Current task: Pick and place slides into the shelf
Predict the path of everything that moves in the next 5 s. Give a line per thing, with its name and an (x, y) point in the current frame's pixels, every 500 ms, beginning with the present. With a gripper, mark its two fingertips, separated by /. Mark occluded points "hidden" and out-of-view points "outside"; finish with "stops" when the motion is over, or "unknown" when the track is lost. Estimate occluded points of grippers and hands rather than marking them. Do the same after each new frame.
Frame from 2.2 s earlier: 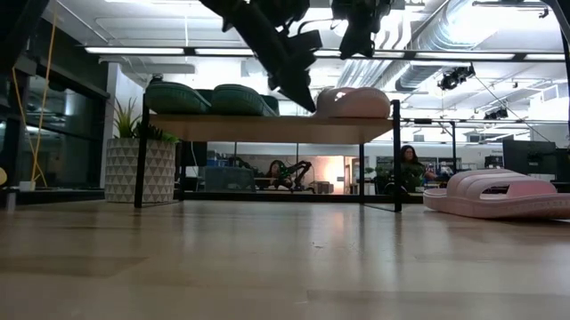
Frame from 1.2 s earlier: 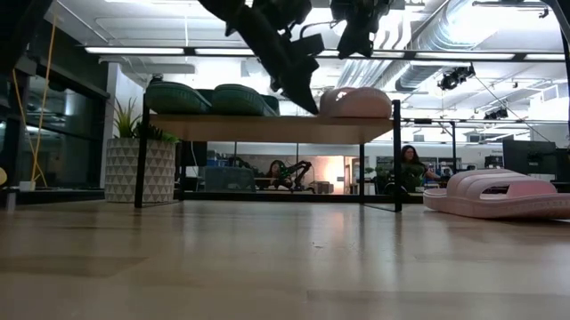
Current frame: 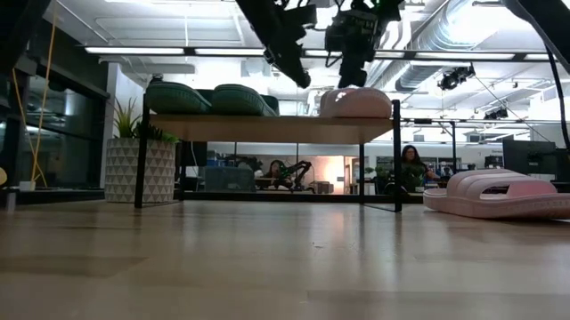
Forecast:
robot's left gripper: (307, 86)/(307, 86) (291, 94)/(291, 94) (272, 73)/(272, 73) (265, 57)/(265, 57) stops
robot's right gripper: (341, 76)/(340, 88) (341, 72)/(339, 86) (343, 80)/(341, 95) (340, 84)/(339, 100) (341, 91)/(340, 103) (340, 95)/(340, 98) (339, 95)/(339, 95) (340, 97)/(340, 97) (344, 92)/(344, 92) (343, 86)/(343, 86) (343, 86)/(343, 86)

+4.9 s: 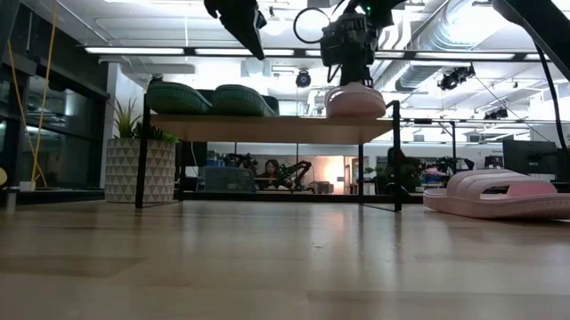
robot's right gripper: (343, 86)/(343, 86) (345, 88)/(346, 91) (346, 88)/(347, 93) (357, 68)/(358, 72) (366, 40)/(367, 46) (422, 73)/(422, 80) (481, 122)/(482, 132) (473, 143)/(474, 154) (487, 152)/(487, 163) (489, 159)/(489, 170) (488, 162)/(488, 173)

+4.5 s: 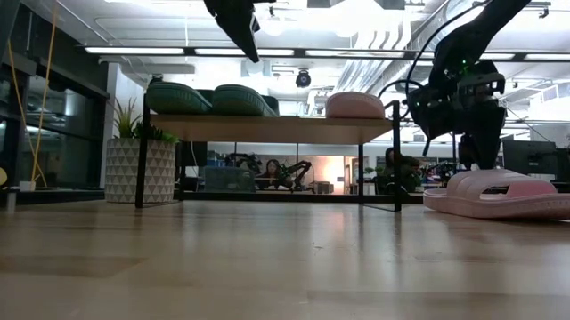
pink slide sandal: (498, 196) (498, 196) (498, 196) (498, 196) (498, 196) (500, 195) (509, 189) (514, 192) stops

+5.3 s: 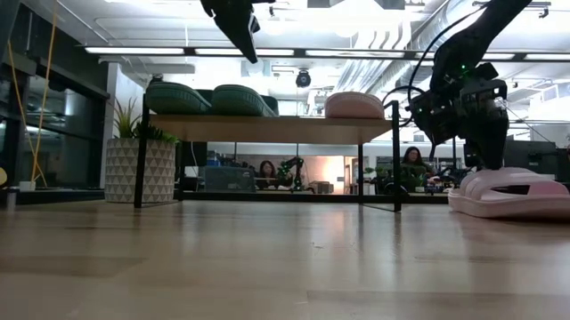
pink slide sandal: (511, 195) (511, 196) (511, 196) (511, 194) (503, 174) (489, 124) (454, 73) (417, 40) (367, 40) (316, 40) (297, 56)
robot's left gripper: (255, 62)/(255, 62) (254, 63)/(254, 63) (251, 64)/(251, 64) (252, 63)/(252, 63) (252, 63)/(252, 63) (252, 63)/(252, 63) (252, 63)/(252, 63) (253, 63)/(253, 63) (245, 62)/(245, 62) (236, 53)/(236, 53) (239, 52)/(239, 52)
robot's right gripper: (497, 168)/(497, 170) (493, 166)/(493, 172) (493, 167)/(494, 177) (495, 175)/(495, 176) (487, 155)/(487, 155) (476, 104)/(476, 104) (449, 51)/(449, 51) (413, 19)/(413, 19) (354, 2)/(354, 2) (322, 18)/(322, 18) (304, 34)/(304, 34)

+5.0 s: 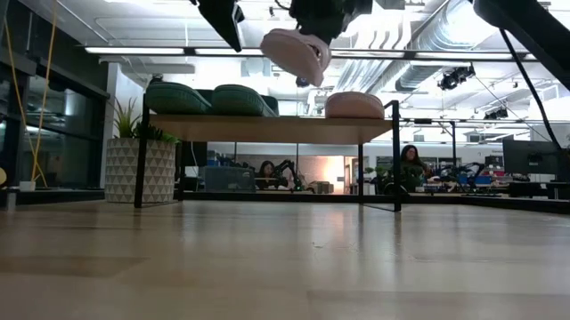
pink slide sandal: (297, 56) (298, 85) (303, 91) (302, 93) (298, 94) stops
robot's left gripper: (239, 52)/(239, 52) (239, 52)/(239, 52) (242, 51)/(242, 51) (245, 49)/(245, 49) (245, 49)/(245, 49) (256, 53)/(256, 53) (255, 65)/(255, 65) (264, 60)/(264, 60) (250, 85)/(250, 85) (234, 65)/(234, 65) (235, 53)/(235, 53)
robot's right gripper: (304, 34)/(304, 34) (303, 63)/(303, 63) (309, 74)/(309, 74) (308, 77)/(308, 80) (305, 80)/(305, 91) (305, 87)/(306, 97) (302, 83)/(303, 93) (323, 58)/(324, 68) (323, 51)/(323, 61) (323, 48)/(324, 57) (318, 37)/(320, 46)

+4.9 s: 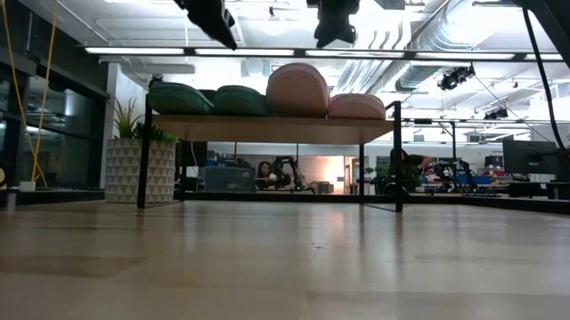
pink slide sandal: (356, 107) (356, 107) (356, 107) (356, 107) (358, 107) (361, 108) (363, 108) (366, 110) stops
pink slide sandal: (297, 91) (297, 91) (297, 91) (297, 91) (300, 92) (304, 94) (307, 95) (310, 98) stops
wooden shelf with black frame: (272, 145) (272, 145) (272, 145) (272, 145) (274, 145) (276, 145) (279, 146) (281, 146) stops
green slide sandal: (183, 99) (183, 99) (183, 99) (183, 99) (185, 99) (188, 99) (191, 100) (195, 100) (199, 100) stops
green slide sandal: (246, 101) (246, 101) (246, 101) (246, 101) (248, 102) (250, 102) (252, 102) (254, 103) stops
robot's left gripper: (235, 48)/(235, 48) (238, 46)/(238, 46) (237, 63)/(237, 63) (244, 80)/(244, 80) (238, 86)/(238, 86) (232, 92)/(232, 92) (241, 83)/(241, 83) (234, 100)/(234, 100) (234, 102)/(234, 102) (236, 100)/(236, 100) (238, 85)/(238, 85)
robot's right gripper: (318, 39)/(319, 47) (312, 28)/(313, 37) (300, 32)/(302, 43) (302, 56)/(306, 65) (307, 69)/(311, 77) (319, 79)/(323, 86) (303, 66)/(308, 75) (314, 87)/(319, 94) (321, 98)/(325, 104) (308, 88)/(313, 95) (308, 80)/(314, 85)

